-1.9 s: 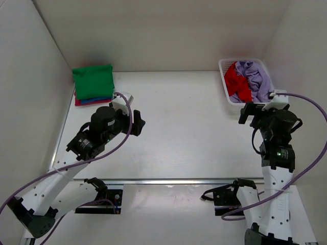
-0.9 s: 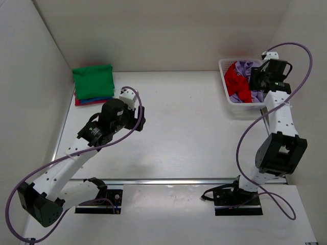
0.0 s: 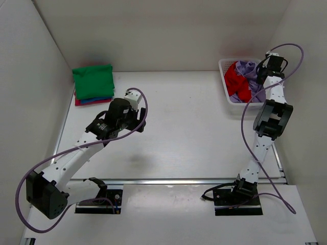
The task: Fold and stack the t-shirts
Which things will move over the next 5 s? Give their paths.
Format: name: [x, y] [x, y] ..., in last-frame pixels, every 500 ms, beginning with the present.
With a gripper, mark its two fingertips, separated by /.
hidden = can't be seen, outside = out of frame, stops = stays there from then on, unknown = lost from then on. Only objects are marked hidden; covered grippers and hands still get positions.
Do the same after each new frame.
purple t-shirt: [252, 82] [249, 59] [201, 106] [182, 125] [176, 130] [175, 130] [174, 130] [173, 129] [178, 118] [183, 114] [185, 112]
robot's left gripper: [132, 118]/[145, 122] [125, 105]/[138, 109] [109, 100]/[123, 101] [125, 123]/[139, 126] [143, 144]/[155, 147] [141, 140]/[153, 142] [139, 138]/[151, 139] [136, 135]/[148, 136] [139, 138]/[151, 137] [147, 135]/[158, 134] [150, 148]/[161, 144]
robot's right gripper: [260, 82]/[261, 82] [250, 43]/[253, 42] [212, 69]/[214, 68] [175, 113]/[186, 110] [191, 116]/[202, 115] [193, 146]/[204, 145] [195, 153]/[202, 152] [195, 139]/[196, 139] [189, 72]/[190, 72] [187, 48]/[188, 48] [189, 49]/[190, 48]

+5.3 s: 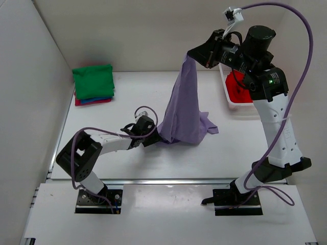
purple t-shirt: [185, 113] [169, 107] [155, 102] [155, 111] [164, 128] [163, 129] [163, 129] [161, 129] [161, 128] [140, 110] [156, 104]
robot's left gripper: [155, 142]/[162, 139] [123, 103]/[123, 103] [82, 73]/[82, 73] [99, 83]/[99, 83] [109, 112]/[118, 109] [107, 132]/[113, 131] [105, 131]/[112, 129] [106, 131]/[108, 130] [102, 110]/[102, 110] [66, 68]/[66, 68] [91, 44]/[91, 44]
robot's right gripper: [188, 52]/[189, 51] [230, 58]/[231, 58] [233, 83]/[234, 83] [222, 90]/[223, 90] [215, 102]/[216, 102] [211, 106]/[212, 105] [210, 106]/[211, 106] [209, 109]/[210, 109] [212, 106]/[214, 106] [225, 71]/[227, 71] [213, 59]/[214, 59]

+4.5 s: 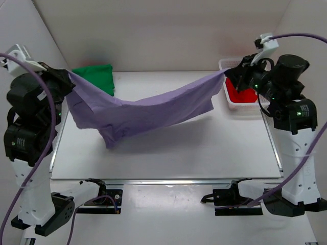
purple t-shirt: [139, 109] [157, 104] [156, 79] [155, 75] [162, 109] [160, 117] [160, 122] [161, 120] [161, 116] [161, 114] [161, 113]
robot's left gripper: [66, 68]/[66, 68] [91, 44]/[91, 44] [66, 22]/[66, 22] [96, 68]/[96, 68] [106, 135]/[106, 135] [108, 154]/[108, 154] [103, 159]/[103, 159] [105, 129]/[105, 129] [106, 111]/[106, 111] [109, 100]/[109, 100] [111, 96]/[111, 96]
robot's right gripper: [225, 71]/[227, 71] [213, 59]/[214, 59] [235, 30]/[236, 30] [214, 90]/[215, 90] [217, 128]/[218, 128] [219, 142]/[220, 142] [222, 151]/[223, 151] [218, 148]/[220, 148] [220, 142]/[221, 142] [222, 138]/[223, 138] [222, 133]/[223, 133]

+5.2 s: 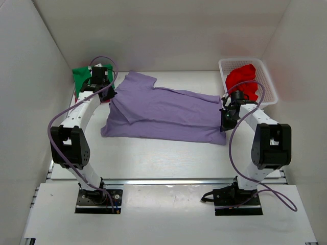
purple t-shirt: [161, 112] [161, 112] [161, 112] [161, 112] [161, 112] [161, 113] [160, 115] [159, 119] [159, 120] [164, 127] [164, 127]
robot's left gripper: [112, 95]/[112, 95] [107, 93]/[114, 90] [101, 126]/[109, 123] [103, 136]/[113, 133] [103, 136]/[108, 134] [104, 136]/[104, 136] [104, 145]/[104, 145] [104, 153]/[104, 153] [104, 152]/[104, 152] [100, 152]/[108, 150] [108, 101]/[115, 98]
robot's right gripper: [221, 130]/[222, 130] [215, 129]/[228, 128] [217, 134]/[229, 136] [213, 139]/[225, 143] [212, 139]/[223, 144] [221, 145]/[223, 146] [229, 147]/[231, 147] [218, 141]/[226, 144] [223, 143]/[224, 143] [227, 151]/[236, 154] [217, 117]/[225, 120]

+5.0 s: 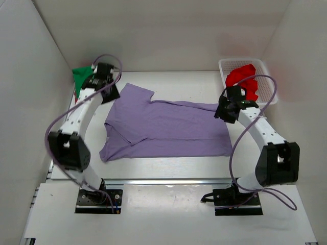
robot's left gripper: [108, 101]/[115, 98] [119, 79]/[127, 76] [119, 89]/[129, 85] [124, 88]/[134, 84] [128, 87]/[128, 87] [128, 87]/[128, 87] [127, 89]/[127, 89] [123, 78]/[123, 78] [121, 89]/[131, 84] [128, 89]/[133, 87] [125, 91]/[137, 85]
robot's right gripper: [217, 117]/[225, 120] [215, 109]/[221, 112] [214, 107]/[220, 110] [214, 110]/[220, 113] [213, 108]/[220, 112] [210, 105]/[217, 109] [213, 108]/[214, 108] [213, 108]/[214, 108] [213, 110]/[214, 110] stops

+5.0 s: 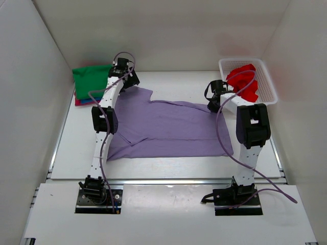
robot's left gripper: [125, 91]/[137, 85] [125, 91]/[137, 86] [121, 81]/[132, 78] [120, 82]/[130, 80] [119, 81]/[130, 80] [117, 82]/[127, 81] [119, 85]/[129, 84] [118, 89]/[128, 89] [123, 89]/[128, 89] [123, 89]/[128, 90] [120, 90]/[127, 90]

